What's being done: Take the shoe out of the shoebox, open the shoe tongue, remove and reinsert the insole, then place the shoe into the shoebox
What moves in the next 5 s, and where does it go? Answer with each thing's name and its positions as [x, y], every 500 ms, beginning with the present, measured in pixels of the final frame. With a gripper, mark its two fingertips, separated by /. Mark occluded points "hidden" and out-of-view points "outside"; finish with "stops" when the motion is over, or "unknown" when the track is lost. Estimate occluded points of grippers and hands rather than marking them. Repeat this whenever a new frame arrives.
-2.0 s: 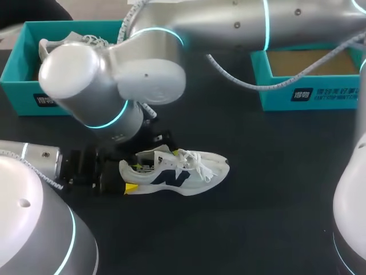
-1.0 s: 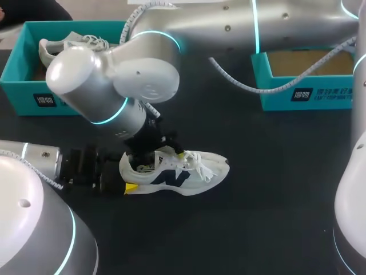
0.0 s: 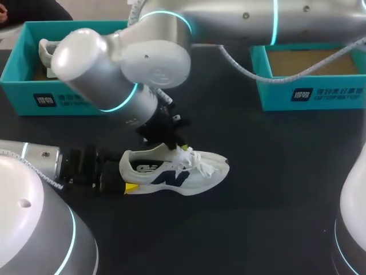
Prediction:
robot's right gripper: [183, 152]/[184, 152] [210, 156]/[211, 156] [213, 166]/[224, 163] [196, 151]/[225, 140] [160, 118]/[187, 96] [139, 134]/[148, 117] [158, 150]/[158, 150] [159, 149]/[159, 149] [160, 161]/[160, 161] [160, 161]/[160, 161] [160, 165]/[160, 165]

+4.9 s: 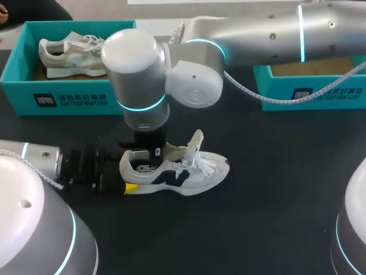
black insole: [175, 170] [175, 170] [174, 169] [175, 169] [173, 165] [166, 156] [155, 155] stops
robot's right gripper: [160, 163]/[160, 163] [161, 165]/[161, 162] [159, 171]/[159, 164] [161, 173]/[161, 173] [167, 155]/[167, 155] [157, 143]/[157, 143] [140, 149]/[141, 143] [143, 153]/[147, 135] [138, 150]/[141, 135] [136, 154]/[138, 143] [136, 157]/[136, 153]

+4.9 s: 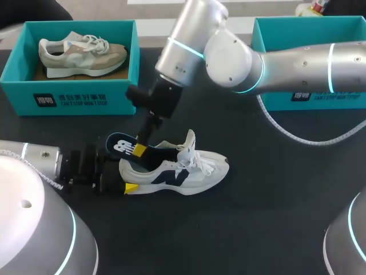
black insole: [156, 155] [155, 155] [142, 137] [145, 137] [133, 110] [143, 85] [140, 77] [146, 70] [168, 66] [190, 62] [207, 66]
robot's right gripper: [136, 158]/[136, 152] [134, 154]/[134, 154] [121, 127]/[121, 127] [125, 127]/[125, 127] [116, 98]/[116, 98] [125, 72]/[125, 72] [123, 60]/[123, 60] [134, 47]/[134, 47] [144, 33]/[145, 33] [179, 27]/[179, 28] [198, 35]/[198, 35]

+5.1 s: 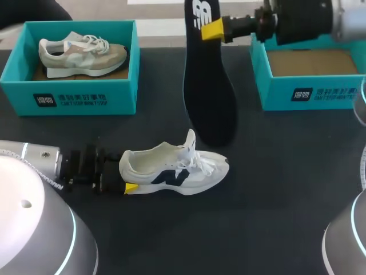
black insole: [209, 68] [221, 85] stops
robot's left gripper: [137, 165]/[137, 187] [137, 165]/[137, 187] [137, 165]/[137, 187] [137, 165]/[137, 187] [131, 162]/[131, 187] [121, 155]/[119, 180] [122, 149]/[120, 175] [122, 143]/[119, 167] [123, 141]/[119, 165] [123, 138]/[119, 162] [125, 142]/[122, 165]
robot's right gripper: [201, 37]/[201, 37] [215, 50]/[215, 51] [216, 55]/[216, 55] stops

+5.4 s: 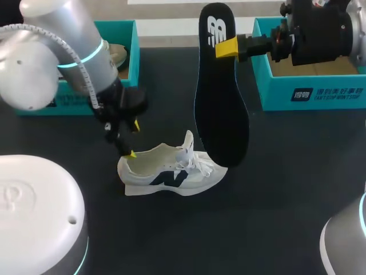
white sneaker with navy logo: [172, 170] [172, 170] [172, 169] [171, 169] [166, 161] [162, 152] [166, 147] [176, 148] [185, 157] [189, 165] [193, 174]
robot's left gripper: [134, 135]/[131, 159] [157, 135]/[157, 159] [168, 144]/[168, 159] [165, 159]/[165, 160] [161, 155]/[160, 156] [159, 144]/[158, 144] [162, 140]/[161, 140] [181, 138]/[180, 138] [191, 147]/[190, 146] [198, 154]/[197, 153] [199, 166]/[198, 166]

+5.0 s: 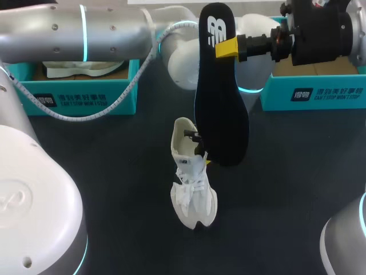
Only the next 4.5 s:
black insole: [221, 87] [221, 87] [221, 87] [221, 87] [225, 86] [239, 80] [242, 79] [246, 77] [245, 76] [240, 77]
robot's left gripper: [199, 166]/[198, 166] [202, 172]/[197, 172] [221, 157]/[195, 156] [227, 119]/[195, 123] [211, 92]/[178, 102] [186, 74]/[153, 90] [173, 71]/[144, 92] [176, 61]/[149, 86] [161, 36]/[146, 68] [155, 41]/[149, 75]
robot's right gripper: [216, 55]/[216, 55] [216, 55]/[216, 55] [216, 55]/[216, 55] [216, 55]/[216, 55] [216, 55]/[216, 55] [238, 47]/[238, 48] [243, 40]/[243, 40] [243, 39]/[243, 39] [240, 44]/[241, 45] [240, 44]/[240, 45]

